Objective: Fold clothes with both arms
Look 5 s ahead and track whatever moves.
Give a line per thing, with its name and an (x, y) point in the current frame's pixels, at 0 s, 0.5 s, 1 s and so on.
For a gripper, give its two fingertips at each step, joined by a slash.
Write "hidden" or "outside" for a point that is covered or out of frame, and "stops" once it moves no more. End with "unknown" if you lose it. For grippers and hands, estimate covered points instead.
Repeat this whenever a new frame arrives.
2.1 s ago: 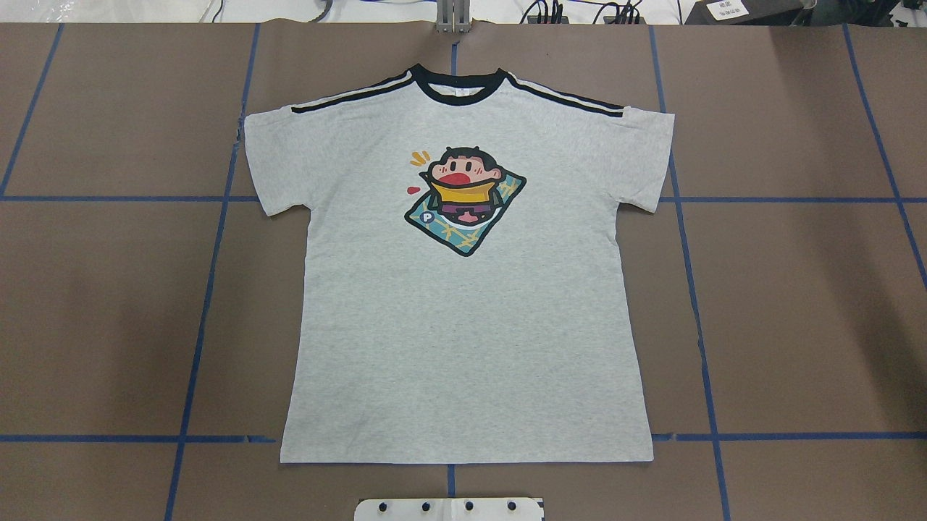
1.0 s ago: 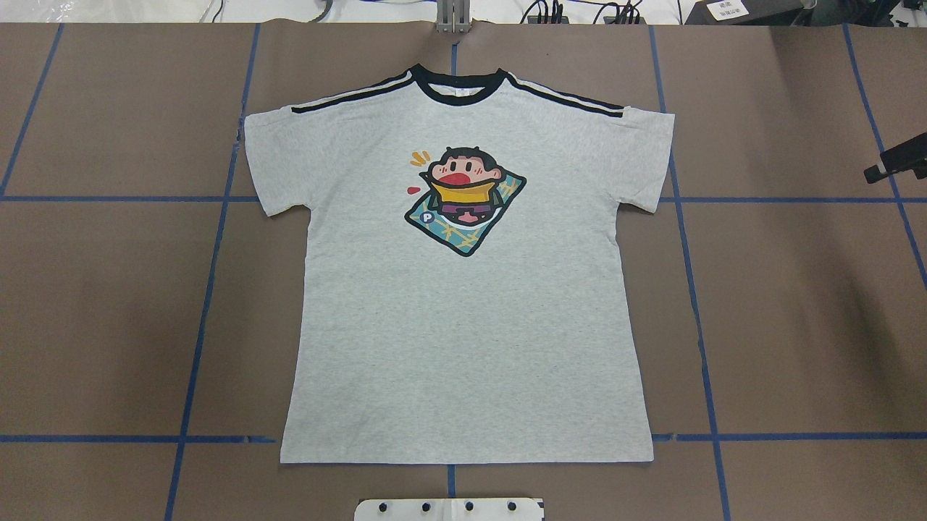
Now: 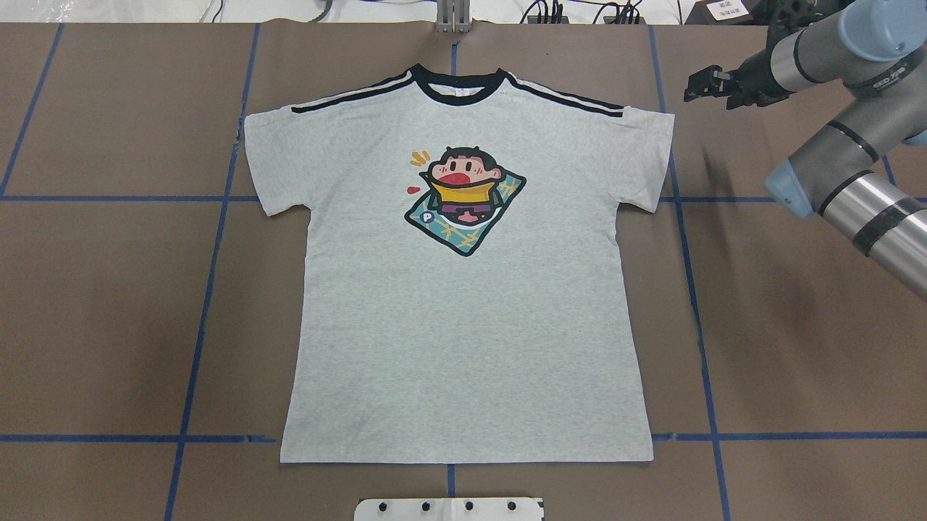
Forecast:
robot's left gripper: outside outside outside outside outside outside outside outside outside/(2, 125) (108, 111)/(151, 114) (195, 131)/(238, 132)
robot's right gripper: (688, 98)/(729, 104) (660, 110)/(700, 121) (650, 109)/(689, 118) (652, 107)/(678, 114) (662, 112)/(663, 112) (610, 96)/(610, 96) (550, 83)/(551, 84) (520, 89)/(534, 95) (516, 92)/(560, 108) (586, 134)/(635, 154) (630, 159)/(680, 179)

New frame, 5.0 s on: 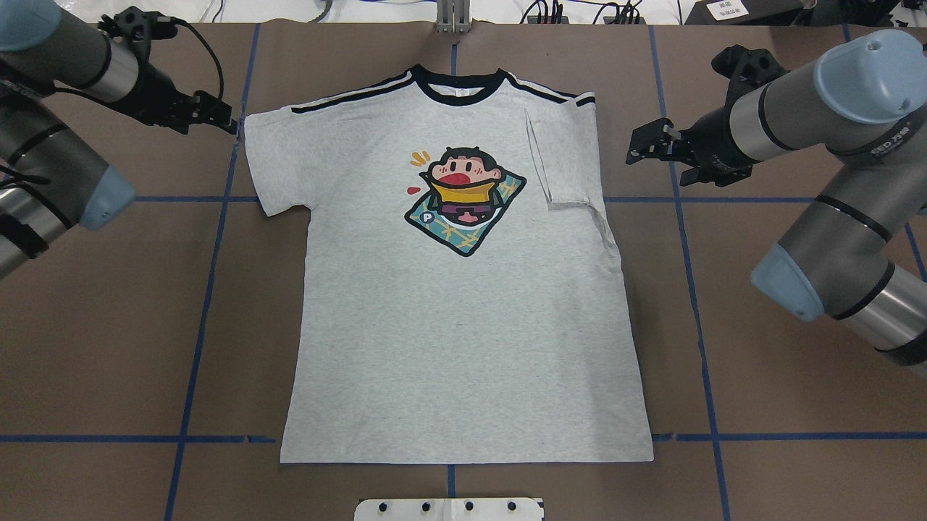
robot's left gripper: (189, 130)/(232, 130) (212, 128)/(251, 127) (227, 121)/(260, 120) (236, 125)/(263, 124) (242, 130)/(265, 130) (272, 117)/(273, 117) (337, 109)/(338, 109) (376, 114)/(379, 113) (377, 111)/(401, 106) (349, 157)/(384, 146) (352, 192)/(389, 179)
robot's right gripper: (629, 158)/(679, 178) (635, 157)/(685, 177) (636, 156)/(686, 177) (643, 159)/(693, 179) (645, 157)/(694, 177) (649, 152)/(699, 172) (652, 150)/(702, 171) (653, 154)/(703, 174) (631, 166)/(681, 186) (599, 227)/(649, 252) (587, 334)/(635, 370)

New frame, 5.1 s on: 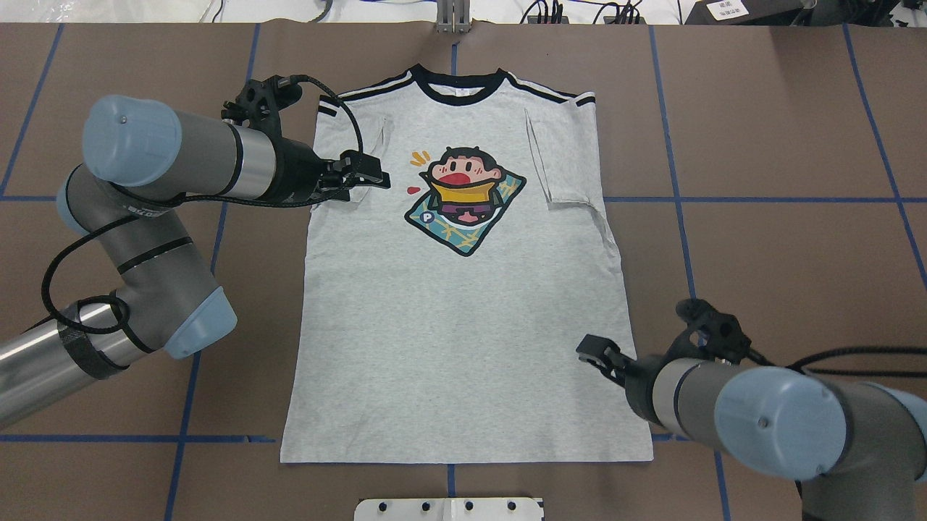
robot's left gripper: (352, 193)/(389, 181) (352, 196)/(389, 184) (352, 198)/(389, 186) (351, 199)/(388, 187) (352, 199)/(389, 187) (353, 255)/(390, 240) (307, 357)/(350, 340) (275, 435)/(316, 414) (269, 449)/(310, 429) (270, 455)/(310, 436) (275, 466)/(307, 450)
robot's right gripper: (586, 356)/(634, 394) (605, 421)/(650, 461) (620, 430)/(657, 466) (625, 434)/(656, 465) (637, 448)/(641, 452) (635, 449)/(636, 450) stops

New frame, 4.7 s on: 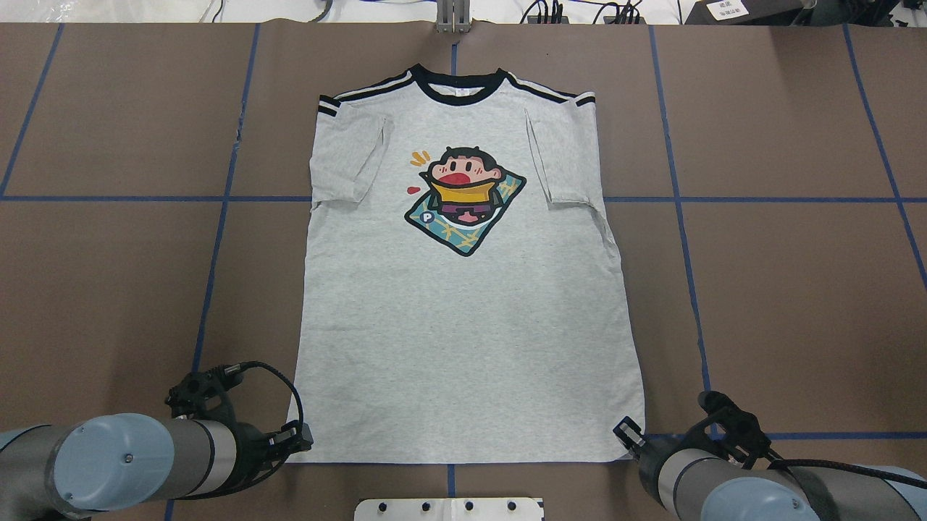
grey cartoon T-shirt: (463, 276) (463, 276) (463, 278) (463, 279) (460, 288) (454, 301) (452, 270) (451, 234) (450, 201) (449, 197) (448, 193)
robot's left gripper: (272, 460)/(310, 442) (274, 466)/(305, 451) (283, 462)/(295, 456) (293, 461)/(294, 461) (271, 490)/(271, 489) (271, 468)/(272, 467) (295, 286)/(296, 285) (275, 172)/(276, 172) (283, 125)/(284, 125) (292, 121)/(292, 120) (293, 120)/(293, 120)
robot's right gripper: (631, 445)/(632, 446) (631, 444)/(632, 445) (632, 444)/(633, 445) (634, 444)/(635, 445) (646, 474)/(647, 475) (655, 431)/(656, 432) (622, 317)/(624, 318) (623, 195)/(624, 196) (609, 149)/(610, 150) (592, 122)/(593, 123) (591, 113)/(592, 114)

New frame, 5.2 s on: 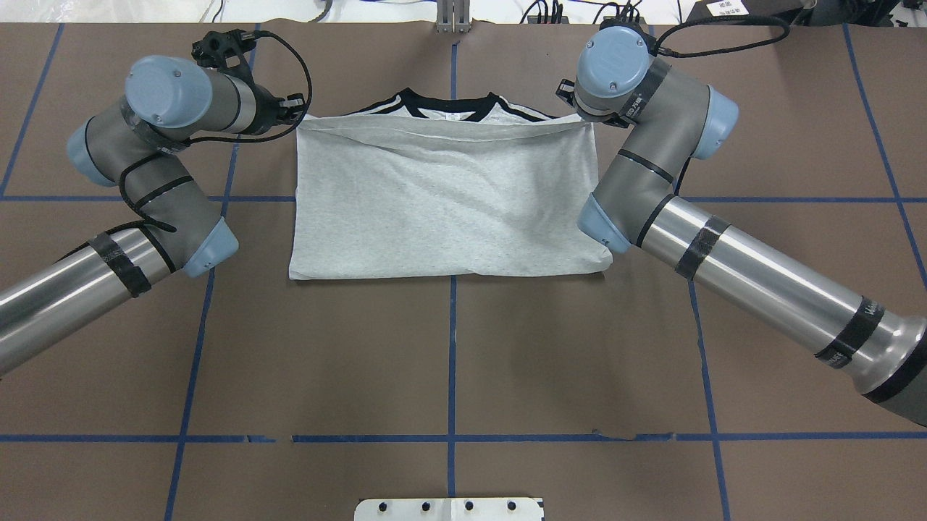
grey cartoon T-shirt: (448, 191) (448, 190) (448, 190) (448, 190) (448, 190) (448, 190) (464, 214) (492, 271) (521, 347) (527, 363) (527, 363)
robot's left gripper: (294, 119)/(295, 119) (284, 118)/(310, 111) (285, 117)/(311, 109) (286, 117)/(311, 109) (287, 116)/(313, 108) (289, 115)/(314, 107) (296, 114)/(322, 107) (318, 160)/(351, 148) (330, 220)/(372, 197) (330, 302)/(372, 272) (324, 357)/(370, 330)
robot's right gripper: (588, 113)/(591, 114) (566, 108)/(601, 125) (590, 179)/(633, 211) (592, 229)/(631, 263) (590, 247)/(619, 271) (601, 256)/(602, 256) (611, 277)/(613, 278) (617, 407)/(619, 408) outside (606, 469)/(665, 506) (586, 308)/(647, 347)

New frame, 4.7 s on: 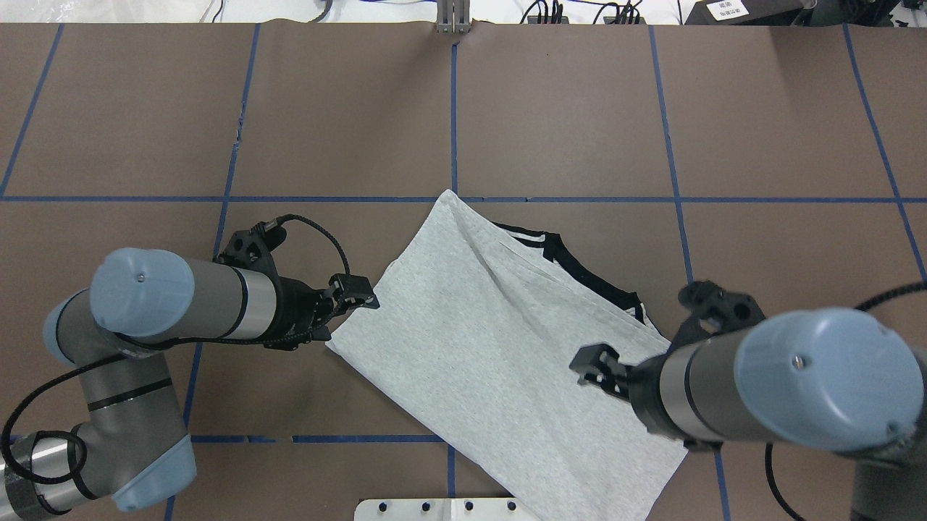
grey cartoon T-shirt: (527, 363) (527, 363) (527, 363) (527, 363) (527, 363) (526, 363) (514, 349) (483, 312) (469, 288) (463, 273) (457, 258)
robot's left gripper: (332, 330)/(376, 301) (321, 362)/(366, 335) (322, 367)/(361, 344) (328, 357)/(360, 338) (328, 353)/(356, 337) (341, 342)/(342, 341) (331, 291)/(332, 291) (335, 183)/(336, 182) (387, 132)/(388, 132) (388, 117)/(390, 116) (378, 105)/(380, 104)
robot's right gripper: (587, 387)/(651, 431) (585, 296)/(645, 332) (578, 281)/(635, 316) (578, 281)/(635, 316) (577, 281)/(634, 316) (576, 282)/(632, 317) (575, 282)/(632, 317) (575, 281)/(631, 315) (564, 275)/(618, 309) (555, 272)/(608, 306) (550, 282)/(603, 314)

